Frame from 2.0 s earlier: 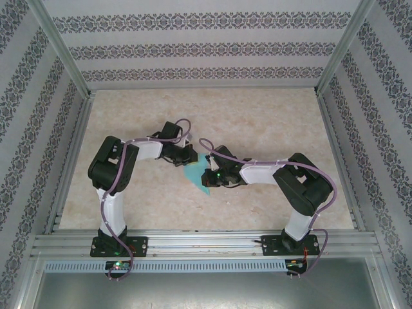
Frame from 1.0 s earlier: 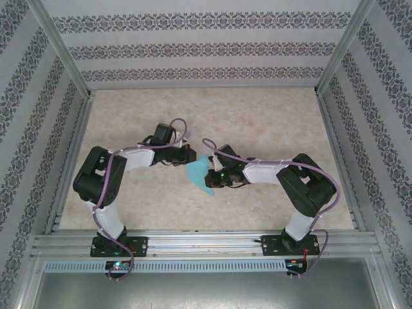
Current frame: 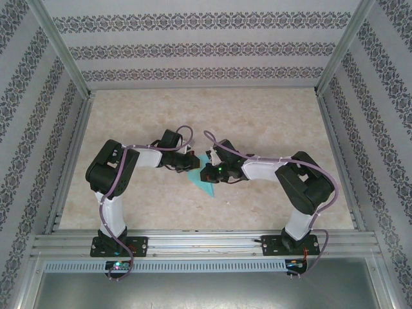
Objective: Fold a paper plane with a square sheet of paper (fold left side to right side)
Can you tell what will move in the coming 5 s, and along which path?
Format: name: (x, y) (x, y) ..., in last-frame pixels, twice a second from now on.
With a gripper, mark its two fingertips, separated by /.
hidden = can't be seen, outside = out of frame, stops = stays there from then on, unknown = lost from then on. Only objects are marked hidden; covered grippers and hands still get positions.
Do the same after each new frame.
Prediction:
light blue folded paper: (201, 172) (201, 172) (201, 172) (201, 172) (201, 172) (200, 172) (200, 172) (200, 172) (200, 172) (201, 169) (210, 151)
robot's left gripper: (201, 167)/(201, 167) (200, 167)/(200, 167) (200, 167)/(200, 167) (200, 167)/(200, 167) (200, 167)/(200, 167) (200, 166)/(201, 166) (192, 143)/(196, 143) (166, 144)/(173, 144) (164, 145)/(171, 145) (159, 144)/(169, 144) (154, 138)/(170, 139)
robot's right gripper: (201, 179)/(201, 179) (202, 180)/(202, 180) (204, 184)/(205, 184) (208, 189)/(209, 189) (210, 194)/(211, 194) (219, 200)/(220, 200) (219, 176)/(229, 176) (204, 173)/(212, 173) (203, 173)/(208, 173) (204, 171)/(205, 171) (215, 148)/(216, 148)

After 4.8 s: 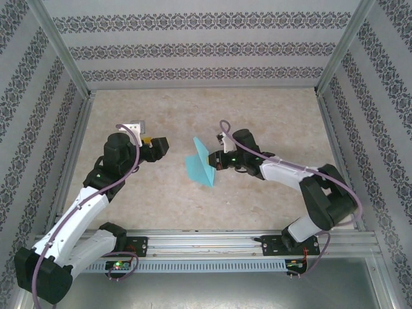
light blue folded paper: (202, 165) (223, 131) (205, 137) (202, 137) (200, 137) (201, 136) (201, 134) (202, 134) (203, 133) (206, 133) (212, 144)
robot's left gripper: (152, 139)/(166, 139) (170, 133)/(180, 137) (194, 141)/(198, 145) (196, 142)/(200, 145) (199, 142)/(200, 143) (200, 142)/(200, 142) (200, 140)/(200, 140) (200, 140)/(200, 140) (200, 139)/(201, 140) (171, 132)/(181, 137) (139, 132)/(153, 134)
robot's right gripper: (207, 160)/(208, 160) (226, 136)/(226, 136) (213, 143)/(213, 142) (206, 143)/(206, 143) (205, 143)/(205, 143) (205, 143)/(205, 142) (218, 147)/(224, 141) (205, 151)/(209, 146) (206, 144)/(207, 144) (211, 144)/(211, 144) (220, 151)/(220, 151)

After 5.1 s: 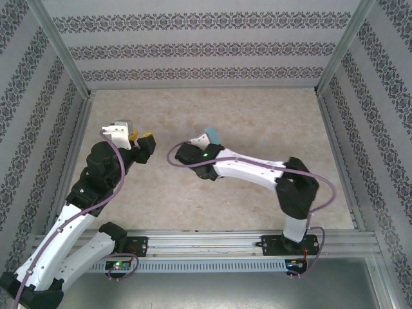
light blue folded paper: (213, 147) (218, 164) (218, 164) (218, 164) (218, 164) (218, 164) (218, 164) (217, 165) (216, 165) (209, 168) (206, 175)
robot's left gripper: (138, 132)/(152, 134) (139, 134)/(153, 136) (143, 135)/(157, 137) (161, 143)/(175, 144) (176, 157)/(185, 156) (192, 167)/(200, 164) (199, 166)/(207, 161) (208, 159)/(210, 158) (210, 156)/(210, 156) (203, 159)/(203, 159) (202, 168)/(202, 168)
robot's right gripper: (219, 154)/(219, 154) (217, 168)/(218, 167) (210, 175)/(219, 170) (213, 163)/(235, 157) (244, 162)/(265, 167) (253, 166)/(271, 175) (252, 168)/(269, 177) (253, 168)/(269, 178) (253, 160)/(267, 169) (243, 156)/(254, 161) (222, 166)/(229, 166)

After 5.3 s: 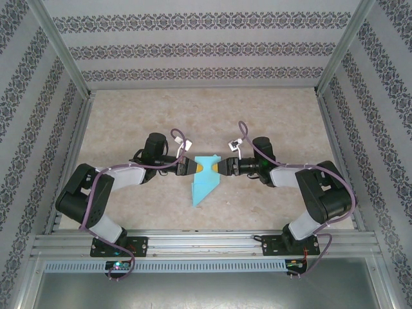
light blue folded paper: (206, 176) (207, 176) (210, 175) (212, 174) (213, 174) (214, 174) (213, 175) (216, 176) (219, 176) stops
robot's left gripper: (202, 168)/(202, 168) (203, 167)/(203, 167) (190, 161)/(196, 163) (178, 171)/(187, 177) (193, 181)/(202, 190) (208, 184)/(215, 195) (207, 180)/(213, 190) (208, 184)/(210, 187) (212, 190)/(212, 190) (220, 187)/(220, 187) (220, 184)/(220, 184)
robot's right gripper: (213, 167)/(218, 167) (215, 165)/(216, 165) (219, 165)/(219, 165) (223, 166)/(223, 166) (225, 166)/(225, 166) (225, 166)/(225, 166) (225, 166)/(225, 166) (225, 166)/(225, 166) (243, 154)/(250, 160) (245, 165)/(253, 170) (232, 165)/(240, 168)

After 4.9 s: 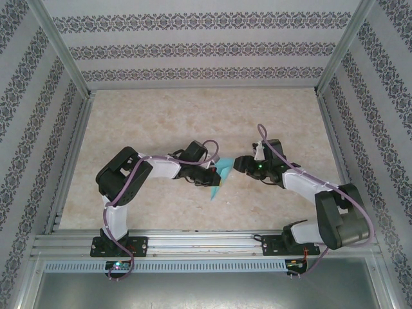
robot's left gripper: (221, 185)/(221, 185) (221, 179)/(221, 179) (220, 177)/(220, 177) (220, 177)/(220, 177) (220, 177)/(220, 177) (217, 179)/(219, 178) (215, 174)/(218, 172) (216, 174)/(216, 174) stops
robot's right gripper: (234, 165)/(242, 169) (227, 166)/(235, 170) (224, 167)/(230, 170) (222, 165)/(228, 168) stops

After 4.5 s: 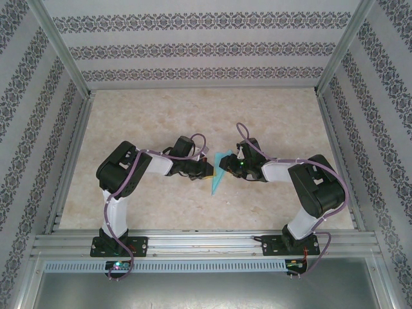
robot's left gripper: (215, 175)/(215, 175) (215, 175)/(215, 175) (215, 175)/(215, 175) (215, 175)/(215, 175) (215, 175)/(215, 175) (215, 175)/(215, 175) (206, 164)/(207, 163) (217, 177)/(217, 177) (217, 181)/(217, 180) (216, 182)/(216, 182) (215, 183)/(215, 183)

